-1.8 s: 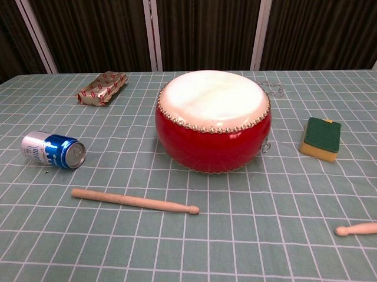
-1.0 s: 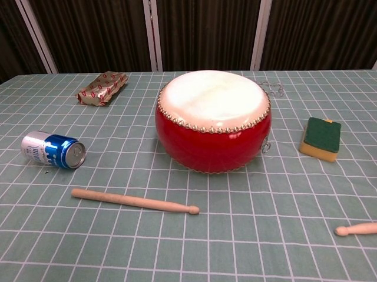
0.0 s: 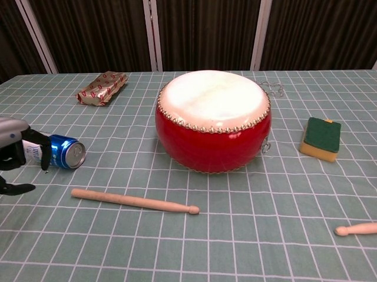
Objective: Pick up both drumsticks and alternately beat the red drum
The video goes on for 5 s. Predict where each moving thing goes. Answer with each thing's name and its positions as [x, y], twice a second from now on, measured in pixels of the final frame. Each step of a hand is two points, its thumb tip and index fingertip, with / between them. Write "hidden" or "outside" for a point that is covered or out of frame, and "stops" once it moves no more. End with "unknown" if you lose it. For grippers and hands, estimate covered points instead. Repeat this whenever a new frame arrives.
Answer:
wooden drumstick: [135, 202] [135, 202] [135, 203] [135, 195] [130, 136] [90, 73] [84, 80] [80, 83] [80, 83] [79, 82] [78, 79]
left robot hand: [34, 187]/[45, 169] [80, 199]/[89, 184] [91, 202]/[98, 189] [92, 193]/[96, 183] [79, 140]/[82, 128] [37, 92]/[38, 76] [33, 99]/[33, 83] [28, 103]/[29, 88] [28, 103]/[29, 88] [28, 102]/[28, 87] [26, 99]/[27, 84]

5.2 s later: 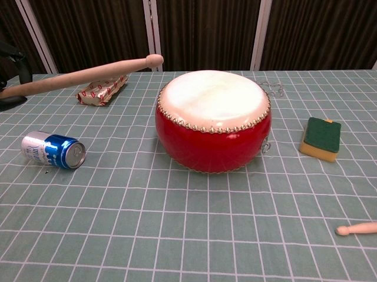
wooden drumstick: [78, 78] [77, 78] [75, 76] [88, 43] [101, 22] [112, 13] [87, 4] hidden [77, 5] [113, 4] [159, 25]
wooden drumstick: [358, 229] [350, 220] [348, 164] [352, 75] [337, 44] [321, 79] [306, 46] [268, 42] [298, 66] [324, 27] [336, 23]
left robot hand: [26, 99]/[27, 83] [24, 99]/[25, 83] [25, 97]/[25, 82] [37, 65]/[37, 49] [51, 45]/[50, 30] [67, 36]/[65, 21] [78, 17]/[75, 2] [68, 4]/[65, 0] [63, 18]/[60, 3] [95, 18]/[92, 3] [127, 40]/[126, 25]
right robot hand: outside outside outside outside outside [369, 83]/[369, 71] [348, 54]/[350, 41] [299, 56]/[304, 43] [324, 70]/[327, 56] [363, 39]/[371, 25] outside

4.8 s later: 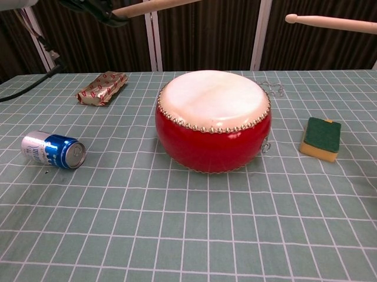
wooden drumstick: [156, 5] [162, 56] [162, 99] hidden [34, 1] hidden hidden [41, 1] [85, 1] hidden [160, 66]
wooden drumstick: [333, 23] [341, 22] [348, 22] [340, 11] [320, 20] [306, 50] [301, 73] [314, 60] [331, 26] [333, 25] [334, 32]
left robot hand: [128, 21]/[125, 5] [125, 69]/[126, 56] [119, 111]/[123, 100] [116, 26]/[116, 20] [56, 8]/[54, 0] [33, 6]/[31, 0] [29, 5]/[27, 0] [46, 10]/[44, 0] [94, 8]/[93, 0] [135, 15]/[135, 7] [115, 74]/[119, 62]
right robot hand: outside outside outside outside [363, 36]/[368, 21] [344, 58]/[345, 44] [329, 76]/[328, 63] [339, 70]/[338, 56] outside outside outside

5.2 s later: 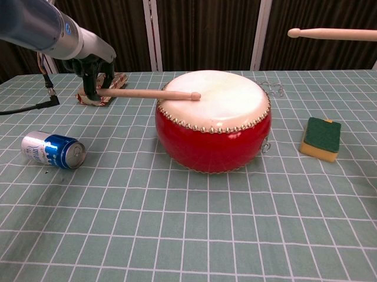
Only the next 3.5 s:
wooden drumstick: [143, 94] [165, 33] [137, 89] [130, 147] [134, 176] [132, 192] [121, 232] [117, 245]
wooden drumstick: [334, 34] [340, 33] [353, 105] [358, 155] [359, 174] [358, 188] [355, 203] [355, 203]
left robot hand: [99, 99]/[105, 89] [111, 48]/[113, 32] [81, 102]/[84, 87] [78, 153]/[80, 141] [84, 178]/[87, 167] [84, 187]/[89, 173] [76, 193]/[90, 163] [71, 172]/[94, 126]

